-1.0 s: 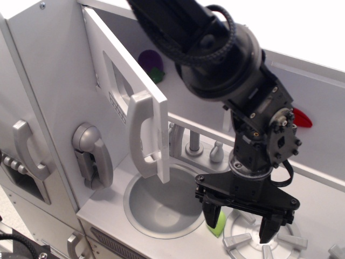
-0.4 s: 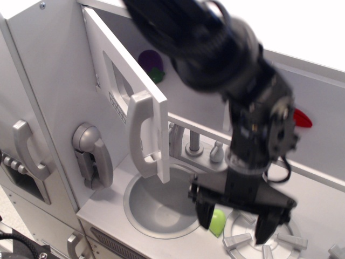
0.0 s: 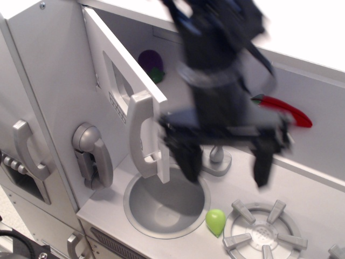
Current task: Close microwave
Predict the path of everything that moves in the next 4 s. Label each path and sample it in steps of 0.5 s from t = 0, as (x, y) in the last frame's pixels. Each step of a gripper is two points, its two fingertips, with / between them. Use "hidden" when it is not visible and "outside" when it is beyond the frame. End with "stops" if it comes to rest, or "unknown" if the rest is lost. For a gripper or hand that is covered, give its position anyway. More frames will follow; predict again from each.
white microwave door with grey handle: (126, 93) (126, 93) (126, 93) (136, 88) (150, 79) (157, 73) (158, 71) stops
black two-finger gripper: (193, 181)/(261, 187) (112, 134)/(178, 129) (61, 135)/(117, 135) (80, 118)/(131, 115) (113, 104)/(162, 98) (130, 106)/(176, 100) (136, 103)/(180, 96) (108, 127)/(156, 124) (67, 158)/(116, 159)

